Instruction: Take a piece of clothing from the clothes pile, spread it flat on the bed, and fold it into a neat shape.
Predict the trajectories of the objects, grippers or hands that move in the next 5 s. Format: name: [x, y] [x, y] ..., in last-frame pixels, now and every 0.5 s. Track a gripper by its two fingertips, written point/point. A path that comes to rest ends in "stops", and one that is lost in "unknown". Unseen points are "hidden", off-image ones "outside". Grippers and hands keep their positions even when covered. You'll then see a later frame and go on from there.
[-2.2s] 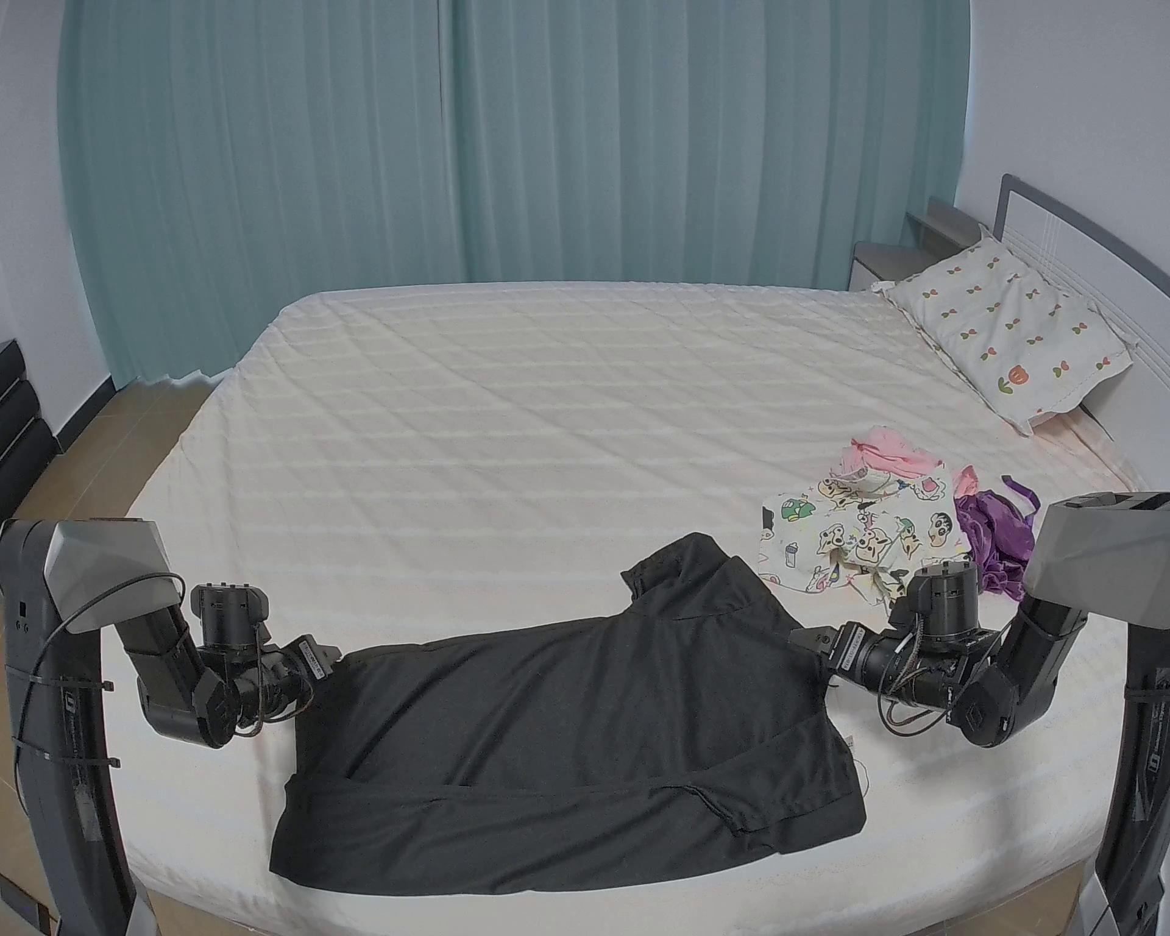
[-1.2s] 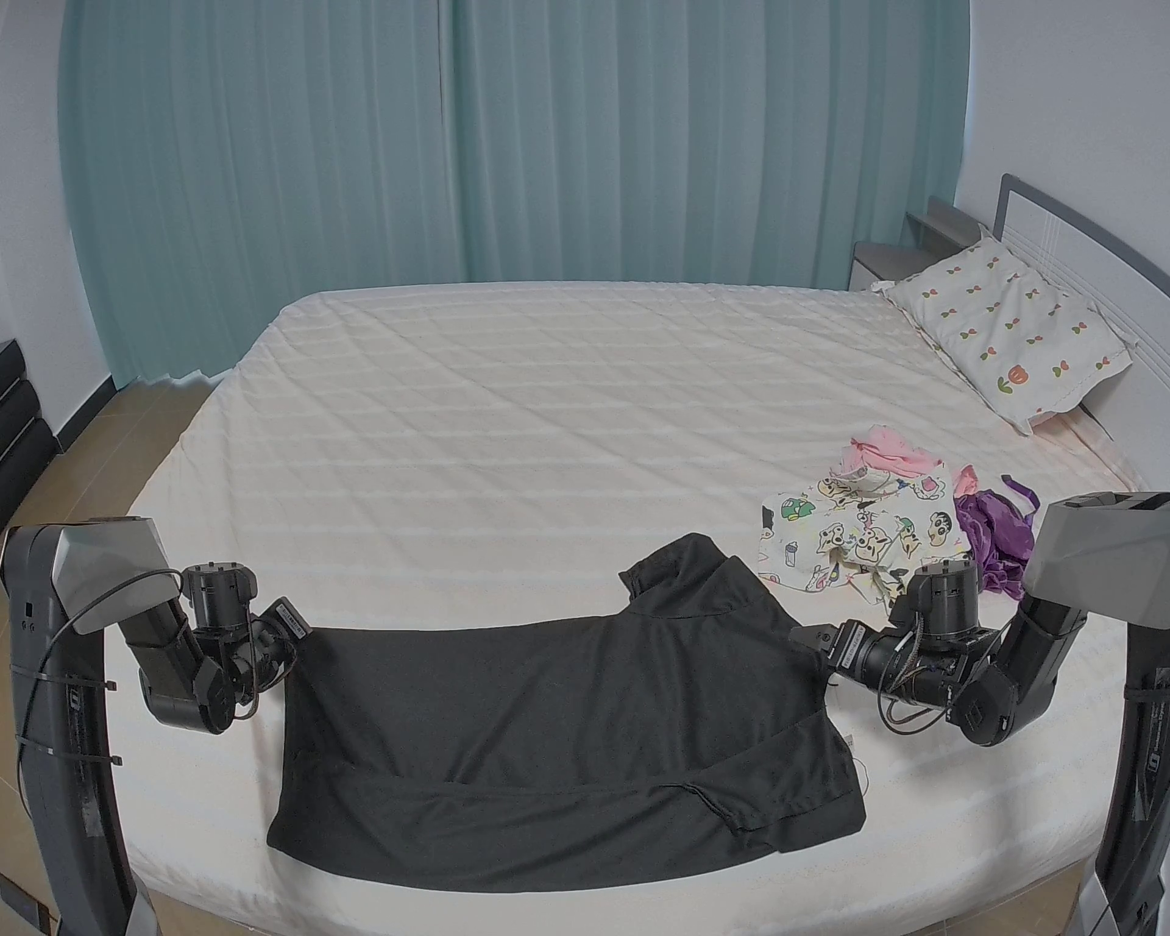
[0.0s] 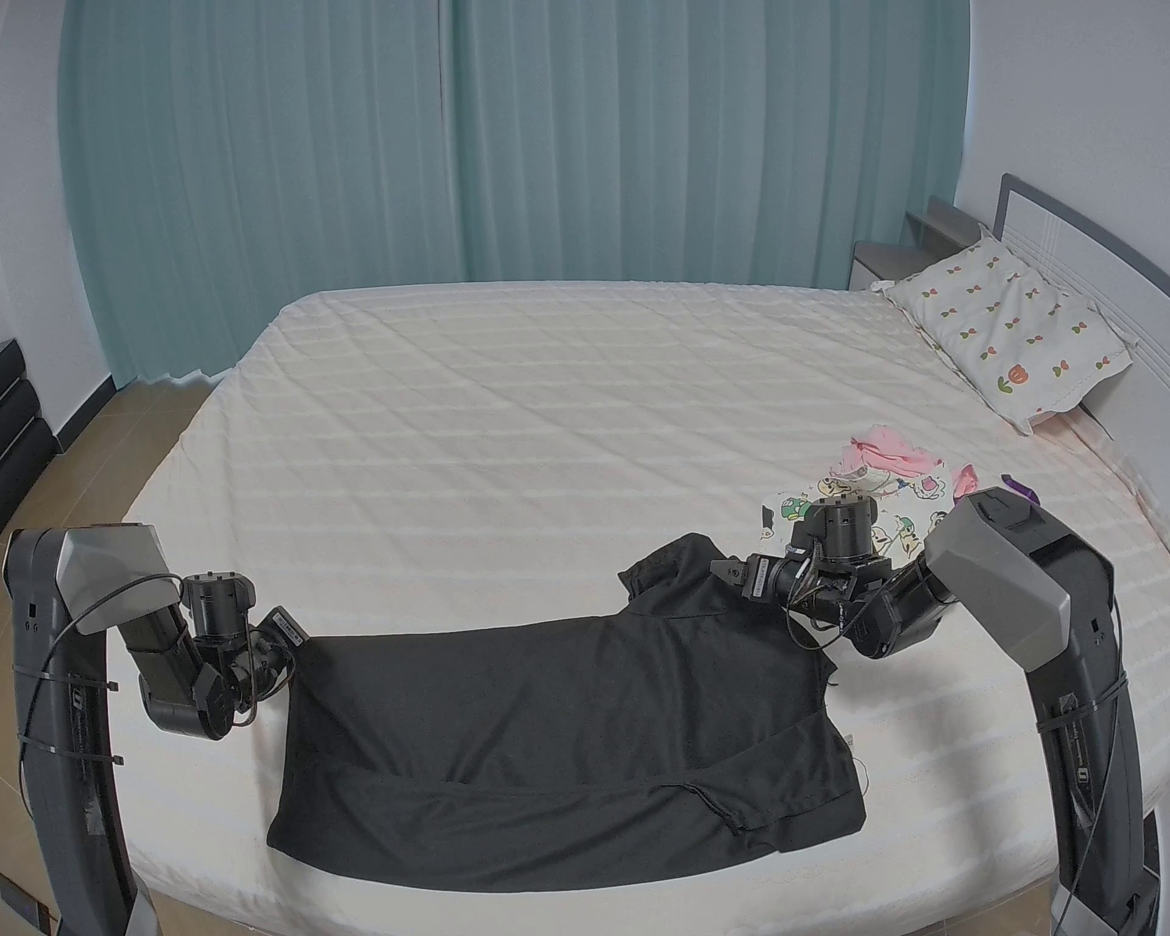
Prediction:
black T-shirt: [578, 739] [575, 735] [573, 731] [570, 728] [567, 739] [567, 767] [567, 777] stops
robot's left gripper: [289, 636]/[292, 633] [289, 638]/[292, 635] [287, 632]/[289, 629] [276, 611]/[278, 608] [268, 612]/[271, 609] [265, 664]/[268, 661] [276, 740]/[280, 738] [241, 760]/[302, 737] [252, 728]/[281, 669] [277, 734]/[309, 675] [280, 736]/[312, 678]
robot's right gripper: [717, 564]/[777, 574] [739, 571]/[747, 573] [764, 557]/[767, 558] [789, 548]/[792, 549] [810, 588]/[813, 589] [825, 646]/[828, 646] [823, 708]/[827, 708] [797, 692]/[854, 695] [757, 665]/[813, 675] [748, 690]/[808, 698] [756, 709]/[801, 713]

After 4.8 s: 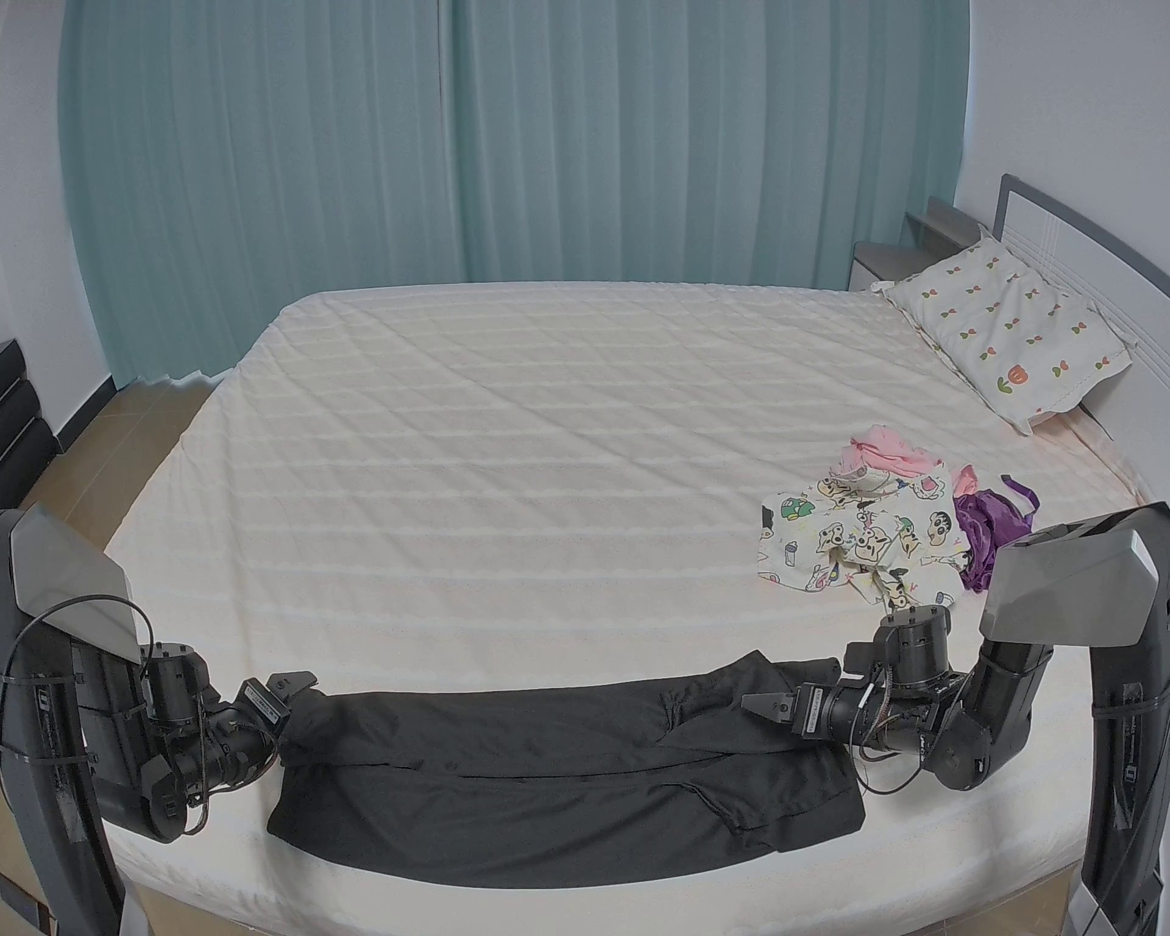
robot's left gripper: [279, 737]/[311, 679] [280, 738]/[312, 680] [279, 737]/[311, 679] [254, 703]/[296, 652] [275, 700]/[325, 658] [286, 705]/[315, 682] [285, 687]/[288, 685] [276, 676]/[278, 673] stops
robot's right gripper: [747, 697]/[808, 702] [790, 723]/[793, 724] [775, 728]/[817, 730] [769, 692]/[828, 702] [772, 684]/[829, 696] [778, 679]/[835, 692] [801, 653]/[855, 671] [819, 641]/[870, 663] [791, 654]/[843, 676] [812, 659]/[815, 661] [813, 645]/[818, 648]

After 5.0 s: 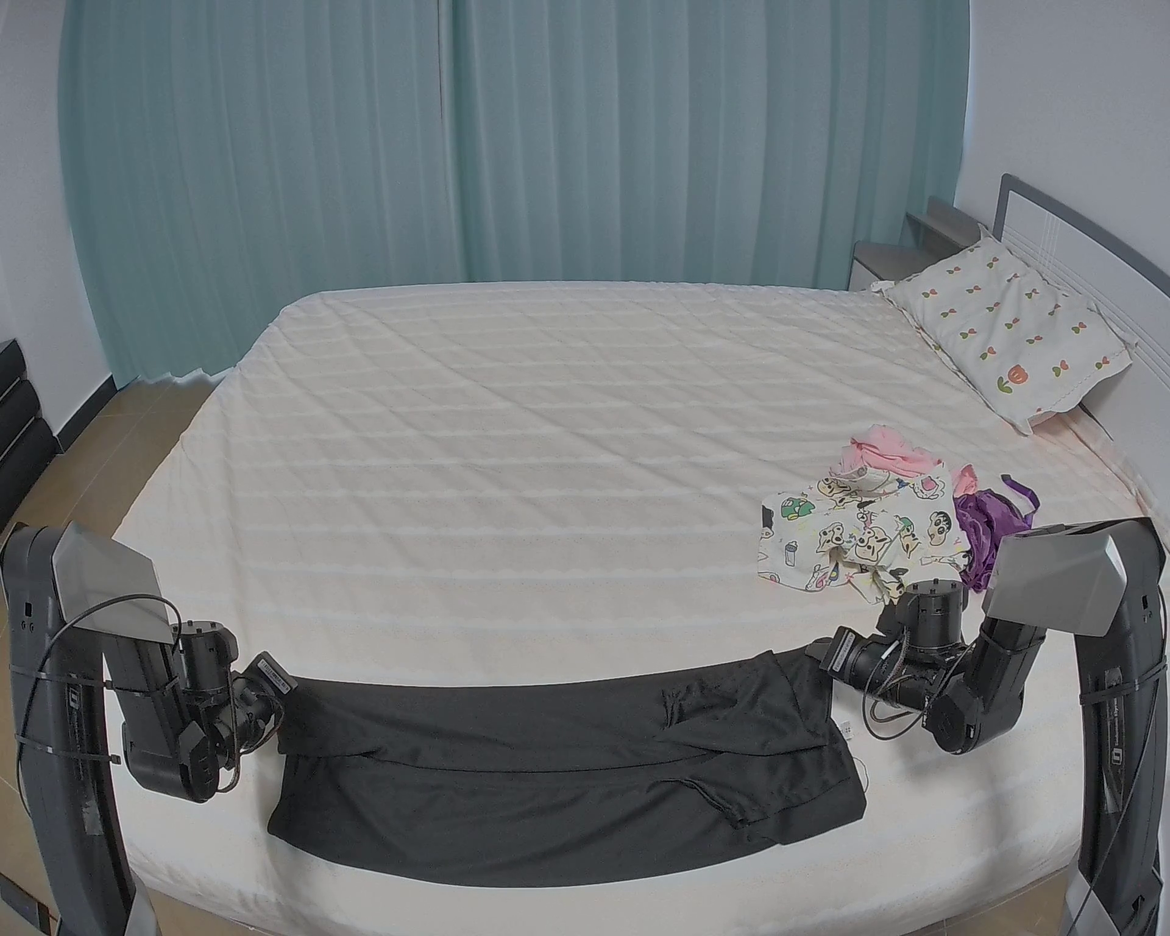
robot's left gripper: [277, 678]/[279, 675] [259, 702]/[302, 655] stops
robot's right gripper: [813, 645]/[818, 648] [814, 598]/[859, 630] [725, 628]/[781, 654] [721, 660]/[783, 671] [763, 675]/[767, 675] [778, 668]/[783, 669] [717, 622]/[779, 636] [660, 675]/[729, 664] [670, 685]/[696, 680] [667, 663]/[671, 662] [656, 649]/[662, 648]

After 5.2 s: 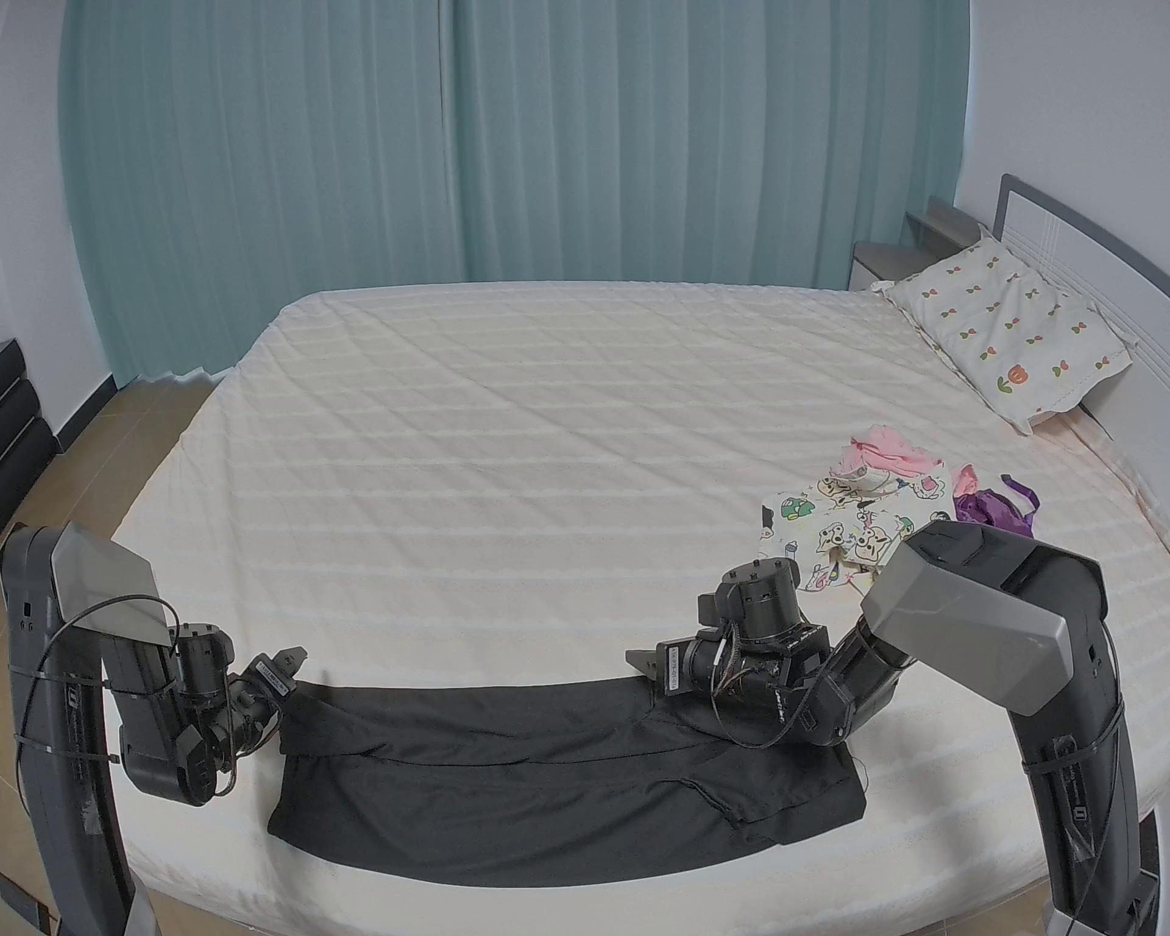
black T-shirt: [569, 771] [569, 771] [569, 771] [569, 770] [569, 768] [570, 768] [568, 763] [565, 732] [564, 717] [563, 702] [560, 696]
robot's left gripper: [259, 702]/[301, 654] [260, 702]/[301, 654] [259, 702]/[301, 654] [259, 702]/[301, 653] [260, 702]/[301, 653] [260, 702]/[301, 653] [259, 702]/[300, 653] [257, 713]/[300, 666] [265, 735]/[321, 701] [277, 758]/[339, 729] [296, 753]/[310, 747]
robot's right gripper: [633, 650]/[681, 642] [681, 627]/[749, 633] [704, 648]/[769, 655] [751, 656]/[755, 656] [765, 648]/[768, 649] [767, 646]/[784, 651] [764, 639]/[826, 671] [782, 647]/[838, 684] [783, 656]/[839, 693] stops

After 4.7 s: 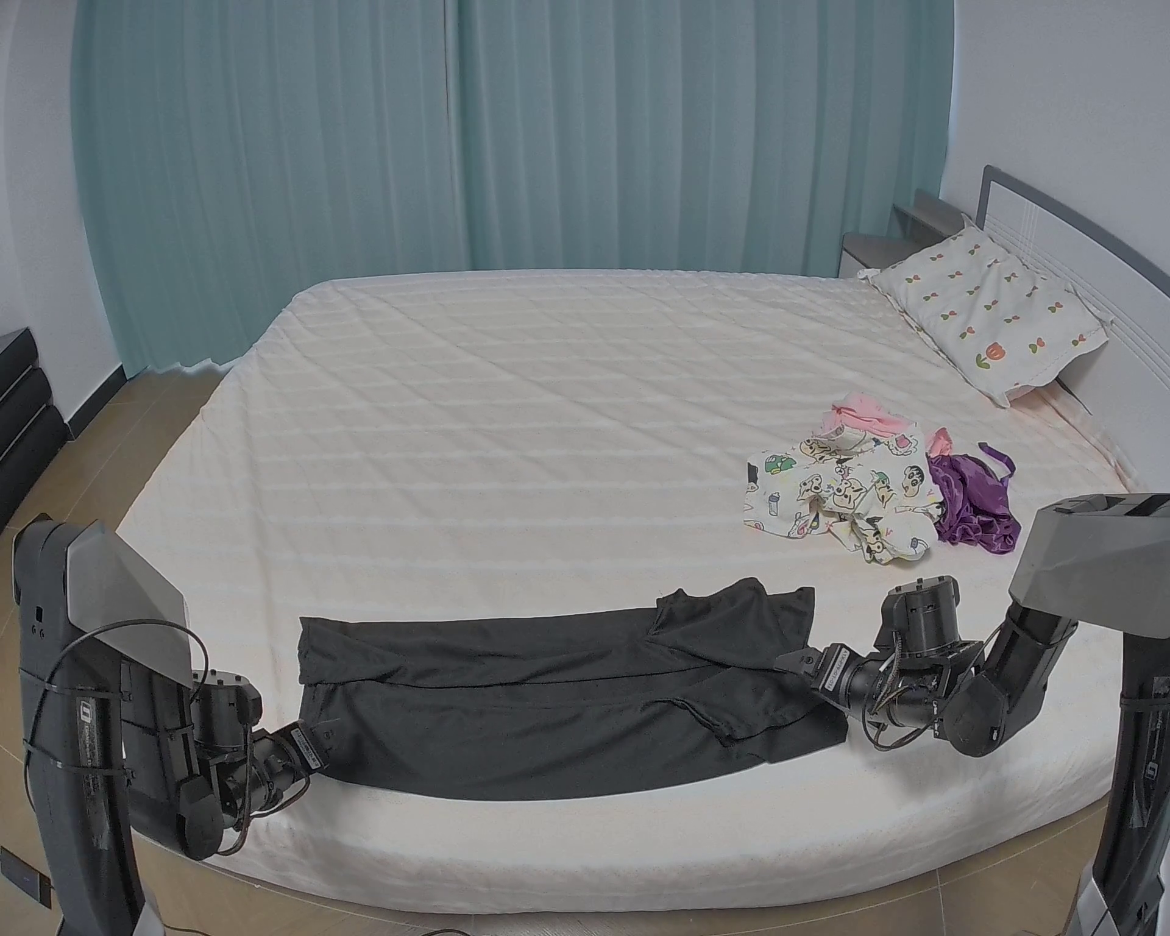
robot's left gripper: [278, 757]/[340, 727] [286, 759]/[291, 757] [265, 779]/[297, 772] [236, 726]/[301, 701] [273, 655]/[328, 613] [290, 672]/[344, 631] [308, 684]/[321, 677] [303, 679]/[307, 677] stops
robot's right gripper: [780, 661]/[837, 697] [780, 664]/[836, 699] [780, 666]/[836, 702] [780, 665]/[837, 700] [778, 665]/[835, 701] [776, 670]/[833, 704] [775, 670]/[832, 705] [775, 645]/[830, 682] [757, 628]/[812, 664] [775, 638]/[780, 642] [795, 646]/[798, 648]

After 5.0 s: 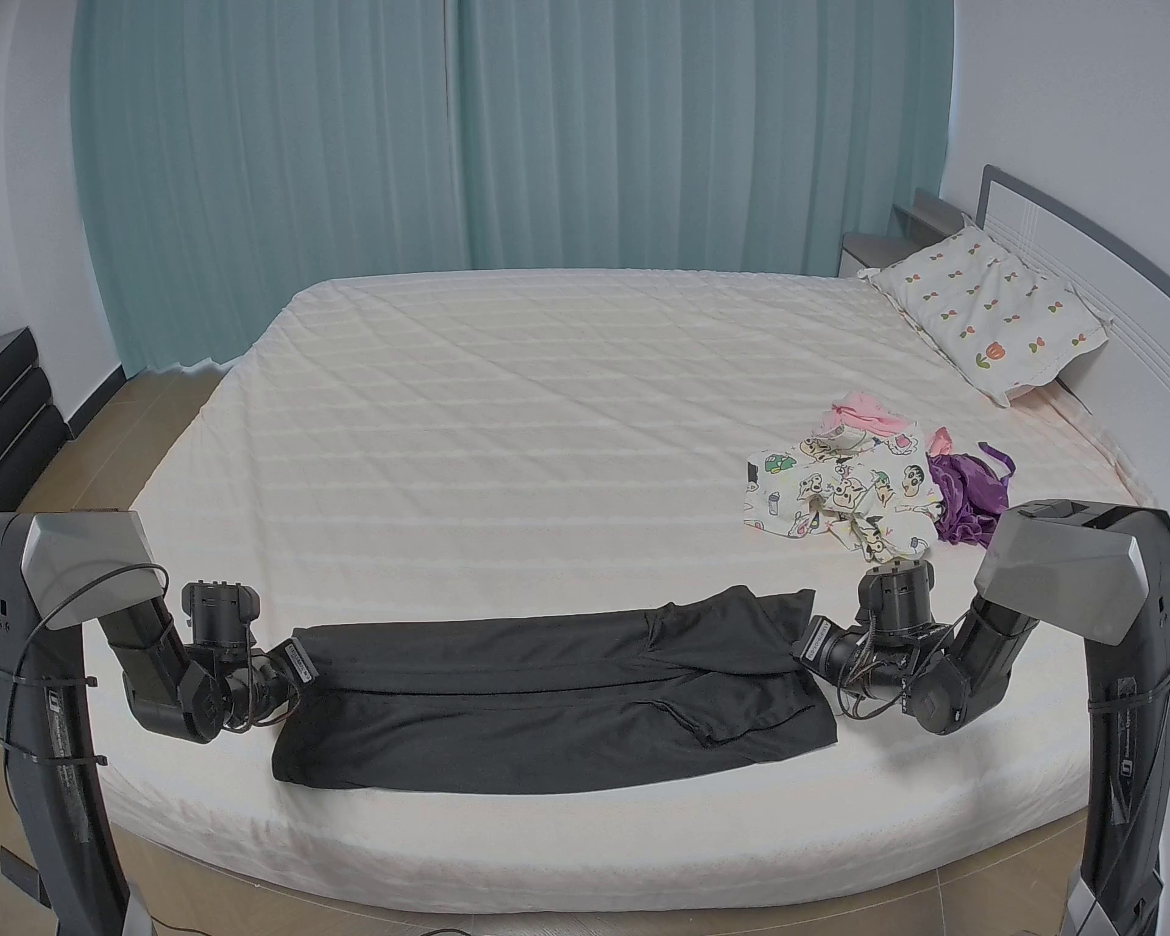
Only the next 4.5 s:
robot's left gripper: [299, 674]/[302, 672] [300, 682]/[303, 680] [290, 696]/[316, 680] [269, 681]/[319, 639] [281, 674]/[333, 638] [287, 689]/[343, 664] [288, 686]/[346, 669] [290, 694]/[349, 679] [313, 689]/[326, 685] [314, 688]/[319, 687]
robot's right gripper: [795, 646]/[798, 648] [802, 657]/[805, 659] [793, 656]/[808, 664] [782, 634]/[834, 673] stops

